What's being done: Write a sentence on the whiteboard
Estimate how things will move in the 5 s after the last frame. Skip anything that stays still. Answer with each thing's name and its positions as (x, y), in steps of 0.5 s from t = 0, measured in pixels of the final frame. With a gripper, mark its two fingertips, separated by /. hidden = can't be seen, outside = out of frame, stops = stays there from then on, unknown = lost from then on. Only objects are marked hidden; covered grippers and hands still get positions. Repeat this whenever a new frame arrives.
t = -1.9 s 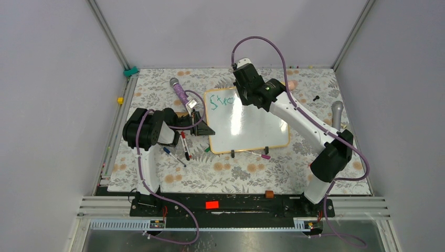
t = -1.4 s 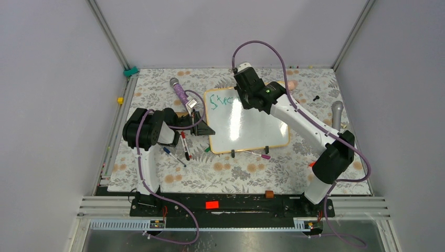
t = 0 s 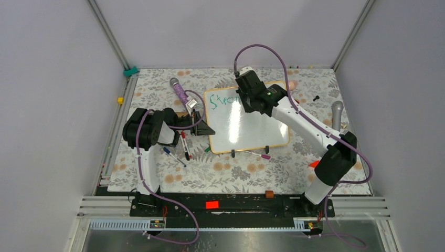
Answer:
robot's right gripper: (249, 105)/(251, 105) (246, 105)/(247, 104) (249, 100)/(251, 100) (253, 98)/(254, 98) (254, 97)/(255, 97) (257, 95)/(258, 95) (255, 93)/(256, 92) (252, 98)/(254, 98) (256, 100)/(257, 100) (261, 95)/(263, 95) (260, 95)/(261, 94)

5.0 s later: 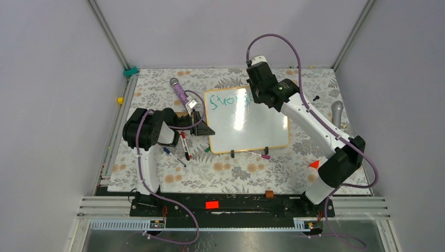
robot's right gripper: (260, 95)/(261, 94) (262, 100)/(263, 99) (263, 103)/(264, 103) (265, 96)/(266, 95) (268, 94)/(270, 94) (265, 99)/(266, 98) (262, 100)/(264, 100) (264, 95)/(265, 94) (264, 95)/(266, 95) (260, 107)/(261, 107) (240, 118)/(242, 117)

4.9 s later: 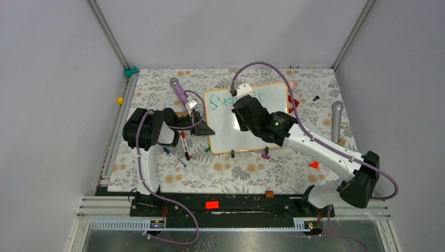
robot's right gripper: (241, 118)/(243, 117) (227, 118)/(228, 117) (223, 122)/(225, 122) (220, 124)/(222, 123) (219, 125)/(221, 124) (219, 128)/(220, 127) (220, 128)/(221, 128) (220, 125)/(221, 125) (218, 125)/(219, 124) (220, 129)/(221, 128) (221, 129)/(222, 128)

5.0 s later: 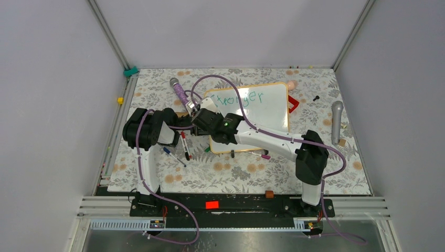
robot's right gripper: (221, 129)/(223, 128) (226, 125)/(227, 124) (225, 125)/(226, 124) (224, 123)/(226, 122) (222, 124)/(224, 123) (224, 127)/(225, 126) (225, 123)/(226, 122) (226, 122)/(227, 122) (228, 127)/(229, 127) (230, 124)/(232, 123) (235, 121)/(236, 120)

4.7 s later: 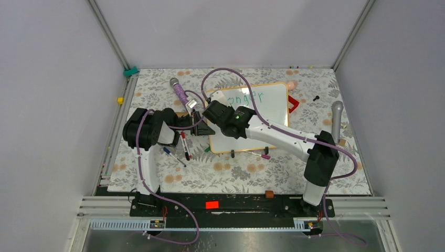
robot's right gripper: (234, 122)/(235, 122) (234, 121)/(235, 120) (232, 121)/(234, 121) (232, 125)/(234, 124) (234, 125)/(236, 124) (235, 122)/(237, 122) (239, 116)/(240, 115) (237, 114)/(239, 113) (240, 124)/(241, 123) (239, 124)/(241, 123) (238, 119)/(239, 118)

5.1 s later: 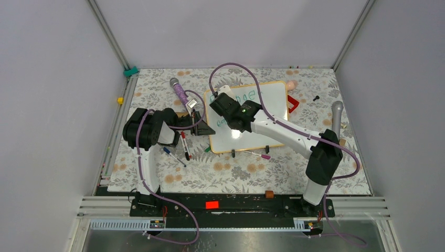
robot's left gripper: (215, 131)/(215, 132) (215, 131)/(215, 132) (215, 131)/(215, 132) (215, 132)/(215, 132) (215, 132)/(215, 132) (215, 132)/(215, 132) (214, 133)/(214, 133) (214, 133)/(214, 133) (212, 130)/(213, 134) (194, 122)/(198, 125) (166, 109)/(174, 114)
robot's right gripper: (238, 119)/(240, 118) (241, 119)/(243, 118) (245, 123)/(246, 122) (244, 122)/(245, 121) (252, 120)/(254, 120) (258, 124)/(259, 123) (257, 121)/(258, 121) stops

